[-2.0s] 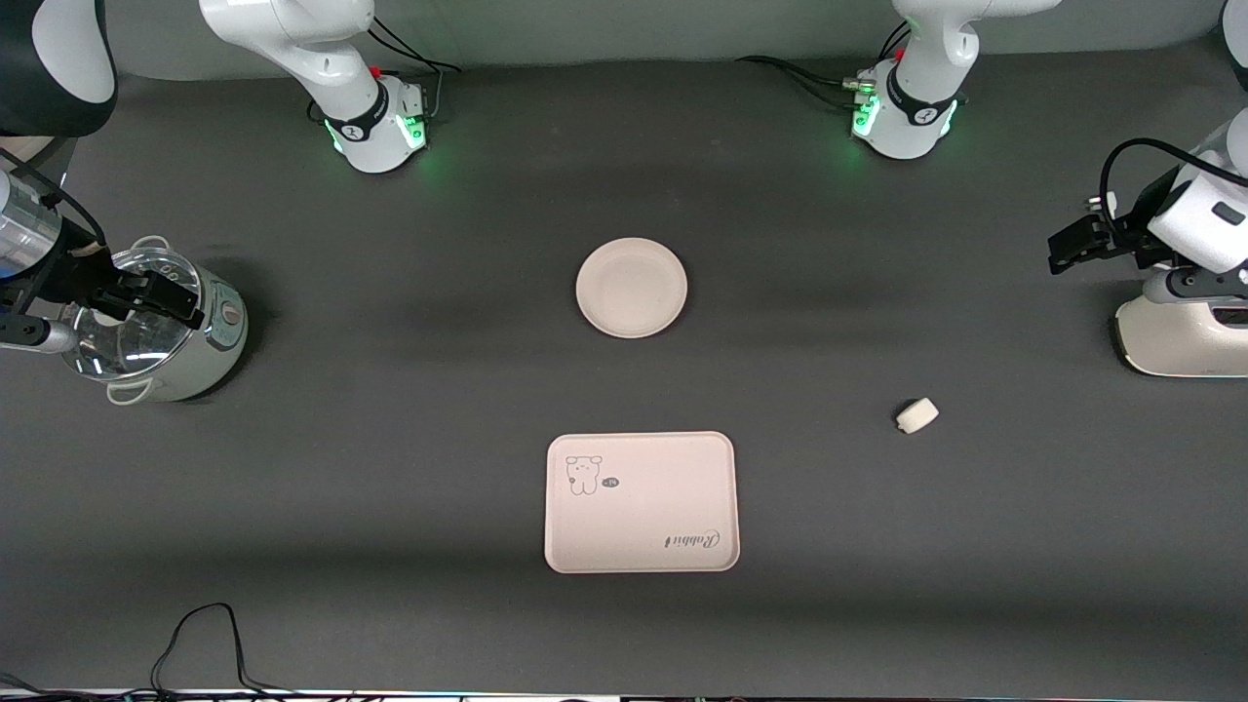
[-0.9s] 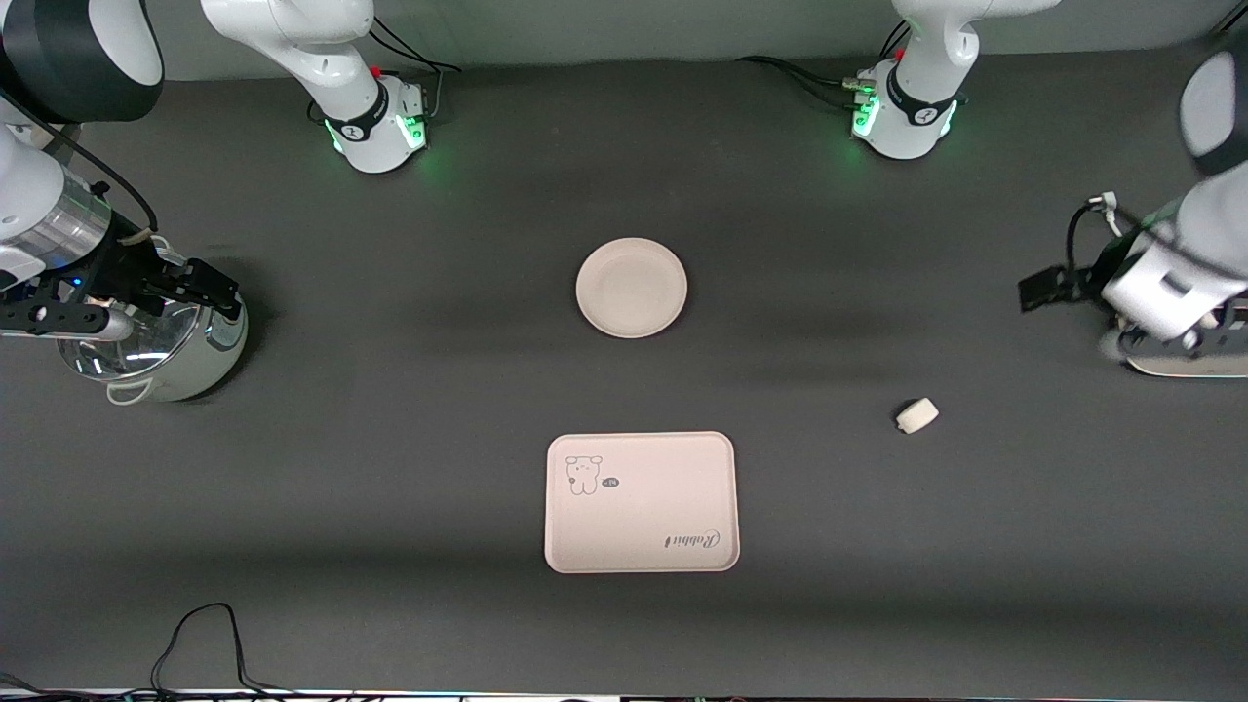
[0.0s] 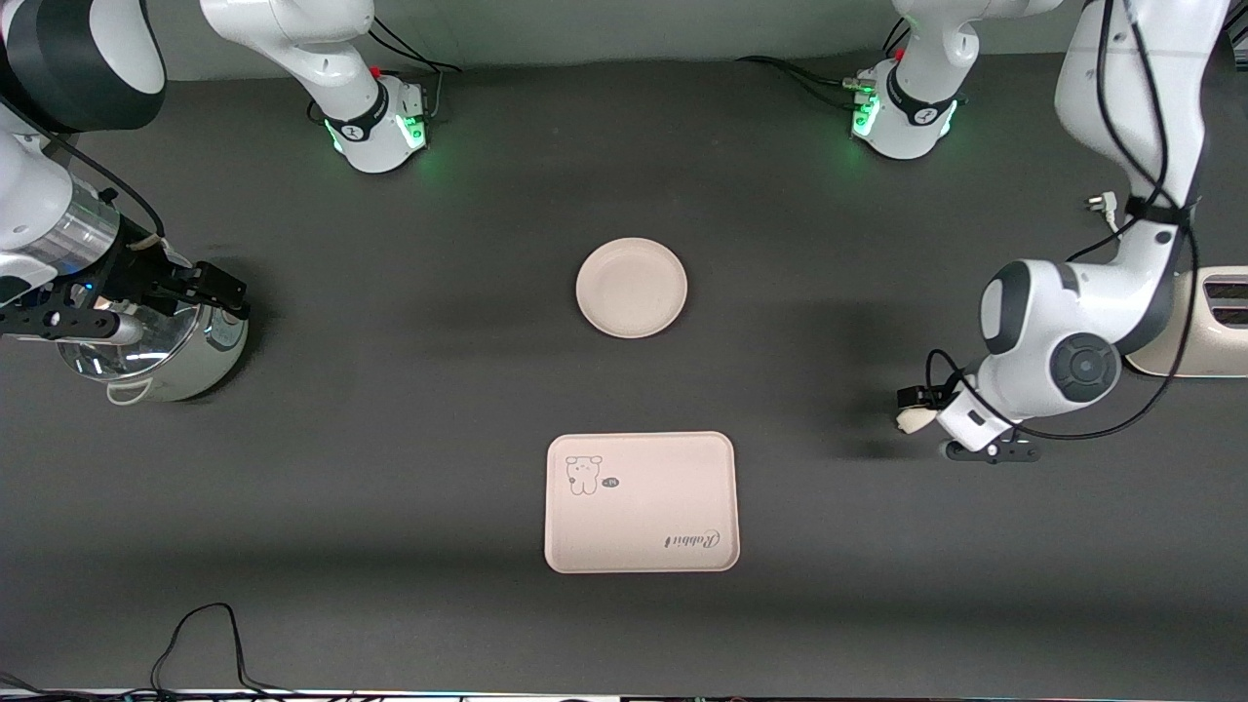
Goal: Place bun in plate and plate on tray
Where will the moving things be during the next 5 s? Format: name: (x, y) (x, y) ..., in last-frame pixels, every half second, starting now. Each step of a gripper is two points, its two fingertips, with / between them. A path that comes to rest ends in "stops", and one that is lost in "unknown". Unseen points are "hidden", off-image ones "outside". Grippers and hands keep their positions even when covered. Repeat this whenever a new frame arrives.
small white bun: (917, 415) (917, 415) (917, 415) (970, 330) (974, 262) (952, 238) hidden hidden hidden hidden (634, 294)
robot's left gripper: (906, 403)/(961, 403) (890, 412)/(941, 412) (902, 415)/(925, 415) (938, 358)/(961, 357) (1002, 232)/(1033, 231) (805, 230)/(833, 226) (638, 229)/(661, 223) (617, 282)/(636, 276) (610, 295)/(642, 285) (623, 309)/(671, 290) (772, 345)/(835, 328)
robot's right gripper: (177, 310)/(244, 313) (184, 310)/(250, 313) (212, 306)/(278, 309) (215, 308)/(281, 311) (242, 317)/(306, 320) (261, 321)/(324, 323) (283, 332)/(345, 333) (322, 350)/(382, 348) (376, 349)/(432, 344) (420, 332)/(475, 325) (495, 316)/(545, 311)

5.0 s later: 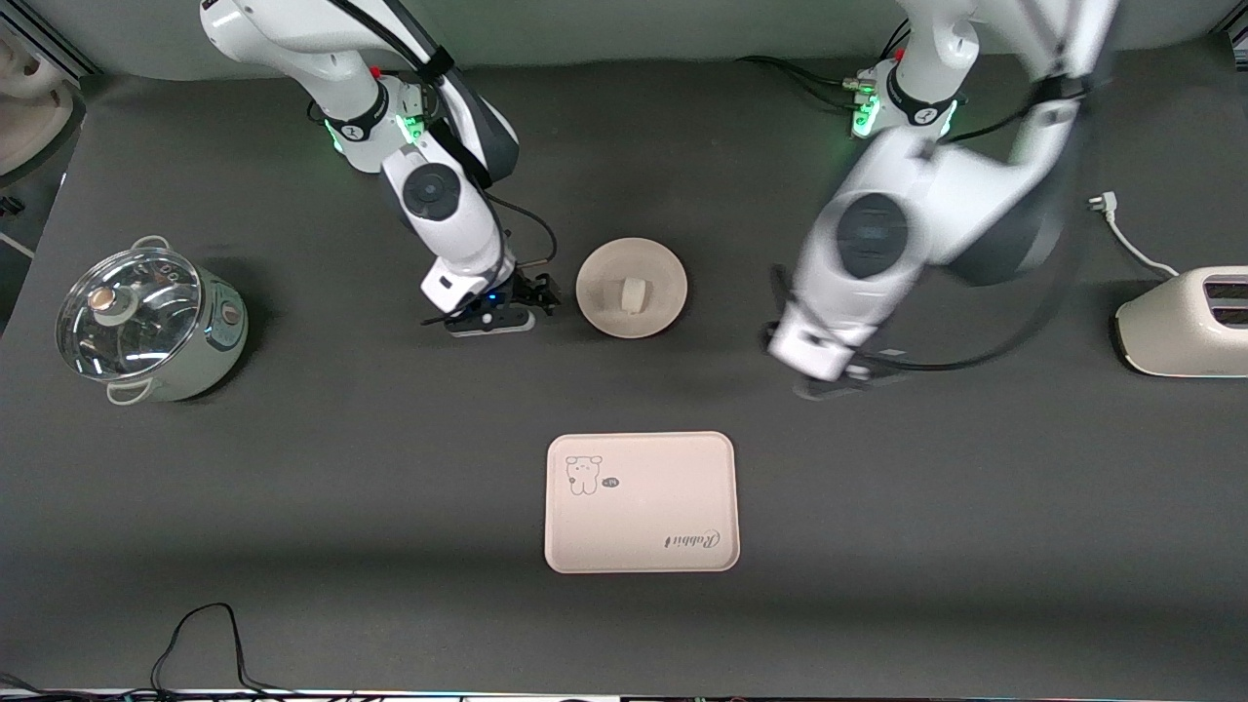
small white bun: (634, 294) (634, 294) (634, 294) (635, 309) (636, 327) (637, 345) (627, 402) (634, 465) (639, 495) stops
round cream plate: (632, 287) (632, 287) (632, 287) (634, 301) (636, 318) (639, 335) (629, 391) (634, 454) (639, 487) stops
robot's left gripper: (777, 346)/(840, 329) (957, 349)/(1031, 337) (1073, 326)/(1151, 315) (1081, 323)/(1161, 311) (1077, 320)/(1155, 308) (1081, 313)/(1160, 301) (1078, 306)/(1156, 295) (1077, 299)/(1156, 287) (1078, 299)/(1158, 287) (1070, 298)/(1150, 288) (1060, 298)/(1140, 289)
robot's right gripper: (496, 316)/(546, 311) (540, 299)/(587, 295) (557, 293)/(593, 290) (577, 294)/(580, 294) (581, 301)/(583, 301) (582, 320)/(584, 320) (558, 375)/(561, 375) (570, 450)/(573, 450) (580, 476)/(582, 476) (576, 482)/(580, 483) (555, 490)/(595, 493)

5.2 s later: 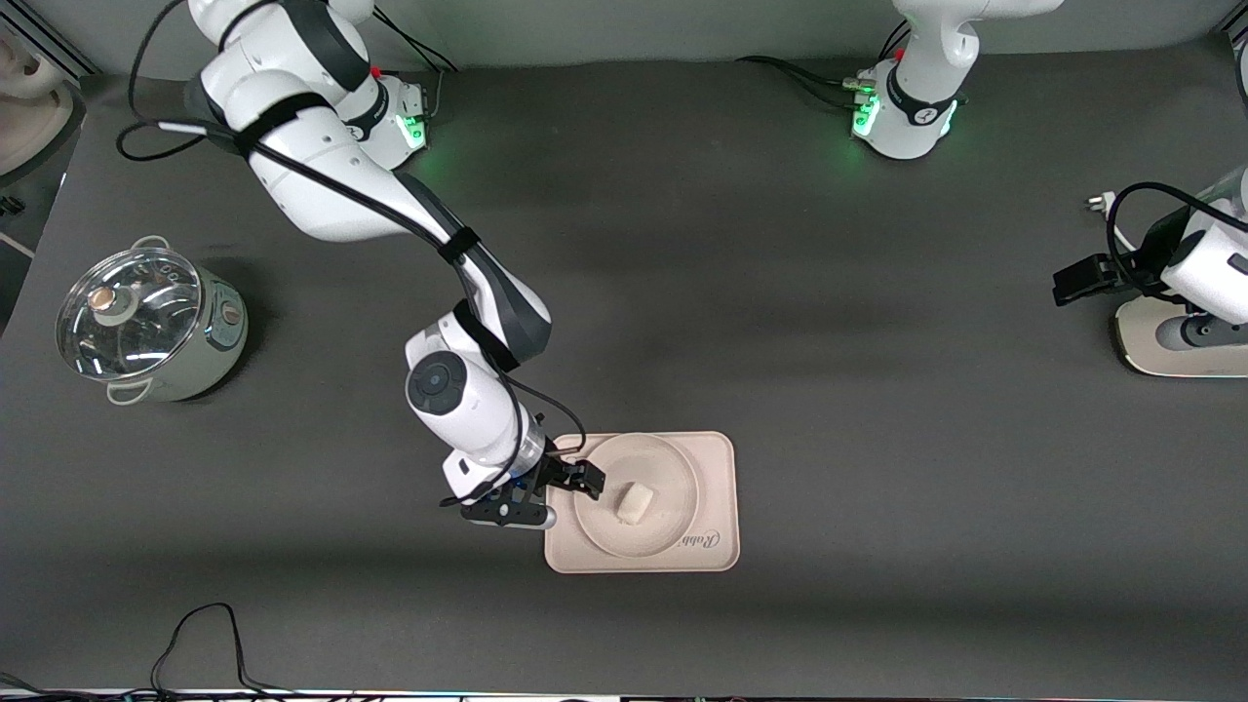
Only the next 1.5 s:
robot's right gripper: (543, 491)/(593, 494) (458, 471)/(519, 478) (295, 392)/(362, 398) (196, 300)/(257, 310)

